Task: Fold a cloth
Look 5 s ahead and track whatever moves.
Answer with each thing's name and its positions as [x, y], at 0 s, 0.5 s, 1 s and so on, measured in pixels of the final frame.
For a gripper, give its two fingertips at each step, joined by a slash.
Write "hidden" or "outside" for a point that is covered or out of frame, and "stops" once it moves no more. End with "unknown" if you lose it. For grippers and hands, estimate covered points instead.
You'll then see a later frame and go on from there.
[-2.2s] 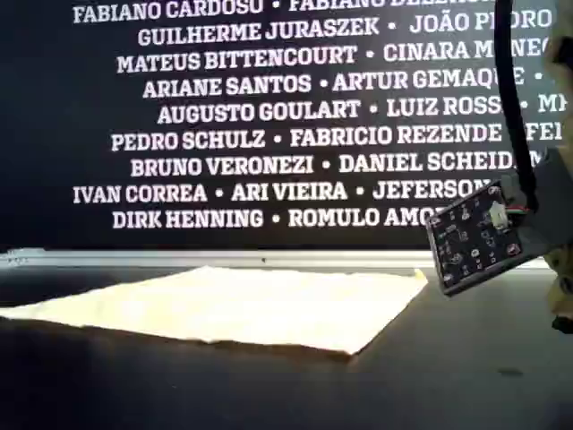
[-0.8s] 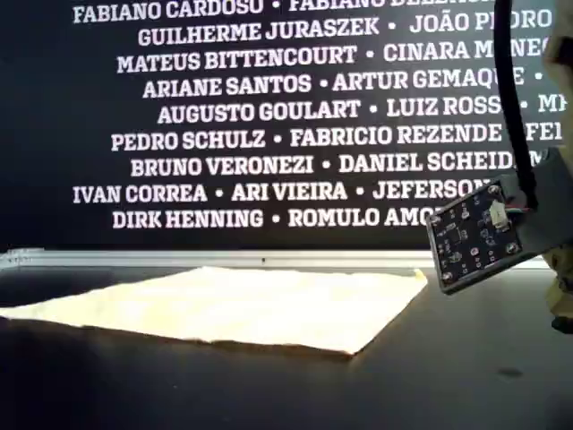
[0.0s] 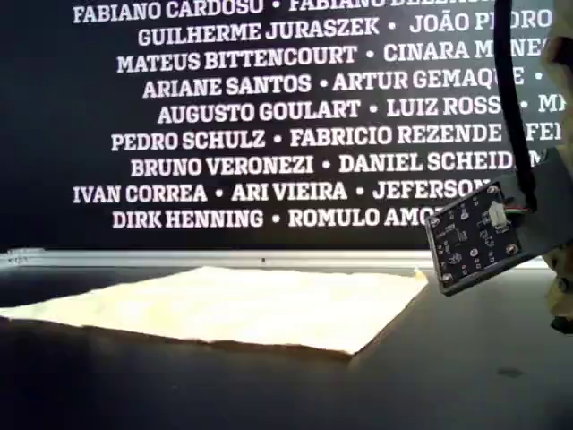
left gripper: outside outside outside outside outside outside outside [3, 322]/[24, 291] [16, 318]/[42, 288] [20, 317]/[45, 287] [27, 316]/[50, 286]
right gripper: [557, 328]/[555, 317] [543, 251]/[539, 240] [525, 113]/[523, 102] [519, 115]/[517, 104] [430, 281]/[415, 275] [365, 345]/[344, 293] [327, 364]/[307, 298] [312, 352]/[298, 296] [321, 348]/[310, 303] stops

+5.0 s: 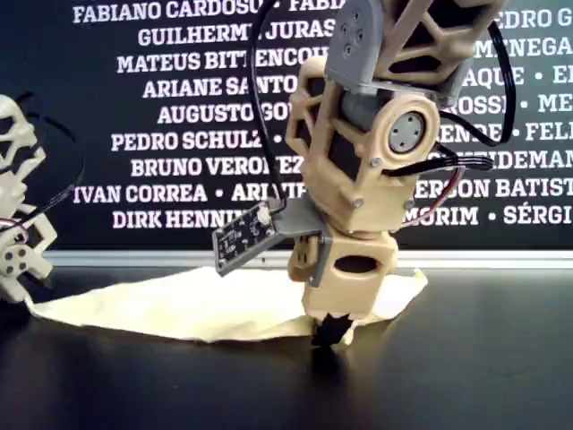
pale yellow cloth: [242, 303] [245, 303] [240, 308] [235, 314] [219, 322] [228, 288] [242, 277] [256, 276] [266, 273] [261, 271] [251, 276]
left gripper: [27, 316]/[50, 286] [44, 317]/[54, 302] [27, 322]/[36, 311] [9, 328]/[18, 319] outside [25, 254]/[34, 244] [61, 253]/[70, 243] [107, 251]/[114, 242] [141, 250]/[148, 242] [135, 254]/[143, 243] [134, 256]/[143, 240]
right gripper: [319, 345]/[308, 301] [323, 344]/[319, 326] [337, 348]/[333, 331] [353, 353]/[348, 335] [387, 362]/[381, 341] [398, 267]/[391, 254] [395, 244]/[389, 233] [389, 245]/[384, 235] [385, 244]/[379, 235] [383, 247]/[377, 239] [385, 262]/[378, 252]

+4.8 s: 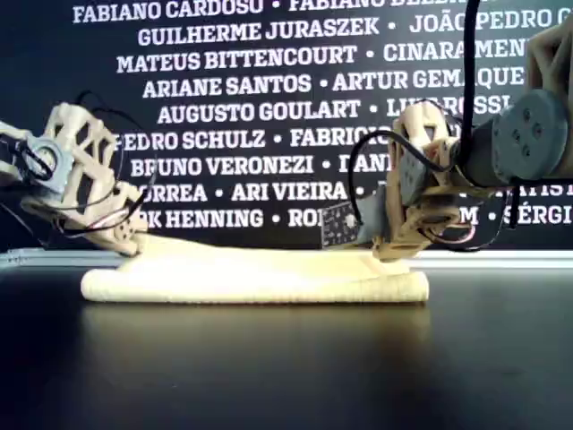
pale yellow cloth: [256, 274] [244, 278] [247, 282] stops
left gripper: [134, 255]/[142, 242] [133, 256]/[143, 236] [131, 258]/[142, 243] [125, 258]/[143, 238] outside outside outside outside outside outside [49, 304]/[77, 258]
right gripper: [383, 261]/[377, 252] [389, 263]/[380, 254] [392, 251]/[382, 238] [396, 254]/[386, 238] outside outside [498, 146]/[481, 97] [523, 269]/[516, 249] [510, 262]/[500, 256] [455, 288]/[447, 254] [428, 297]/[417, 257]

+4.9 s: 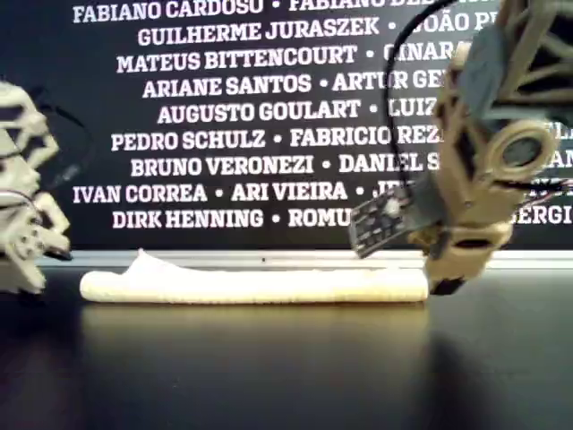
pale yellow cloth: [249, 284] [249, 284] [251, 283] [251, 283] [248, 284] [245, 295] [237, 304] [230, 308] [224, 312] stops
left gripper: [39, 303]/[70, 258] [86, 307]/[107, 257] [107, 302]/[124, 255] [107, 301]/[116, 279] [86, 302]/[94, 285] [59, 315]/[66, 298] [40, 325]/[49, 305] [32, 328]/[41, 306] outside outside outside
right gripper: [433, 294]/[423, 254] [408, 310]/[397, 269] [397, 304]/[388, 272] [396, 303]/[389, 287] [403, 292]/[397, 278] [418, 307]/[412, 292] [433, 323]/[425, 302] [450, 317]/[437, 286] [476, 287]/[458, 250] [496, 237]/[489, 220] [484, 193]/[477, 176]

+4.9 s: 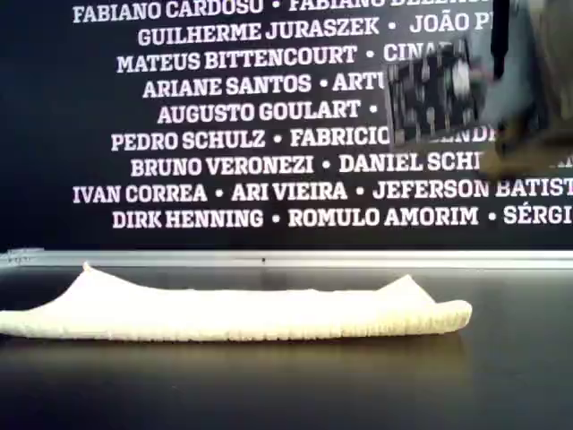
pale yellow cloth: [224, 312] [224, 312] [224, 312] [224, 312] [222, 311] [220, 297] [213, 274] [143, 281] [127, 298] [122, 304] [117, 301]
right gripper: [487, 181]/[482, 167] [469, 239]/[461, 213] [452, 297]/[440, 260] [437, 333]/[425, 298] [425, 321]/[419, 302] [372, 257]/[367, 246] [263, 176]/[255, 168] [93, 185]/[87, 176] [50, 279]/[45, 271] [38, 322]/[30, 312] [33, 237]/[21, 218]

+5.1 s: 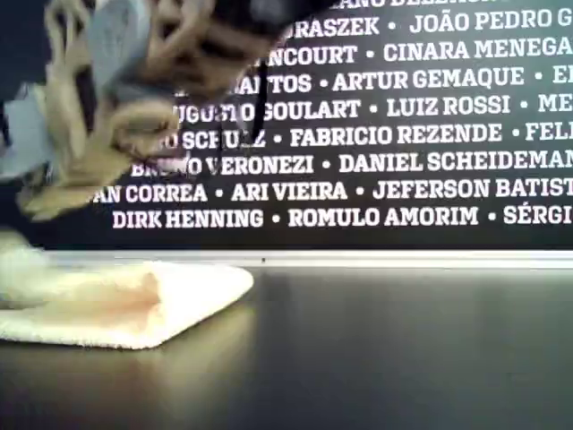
right gripper: [32, 220]/[20, 199] [144, 190]/[122, 146] [270, 175]/[249, 129] [407, 170]/[393, 134] [544, 166]/[537, 139] outside outside outside outside outside outside

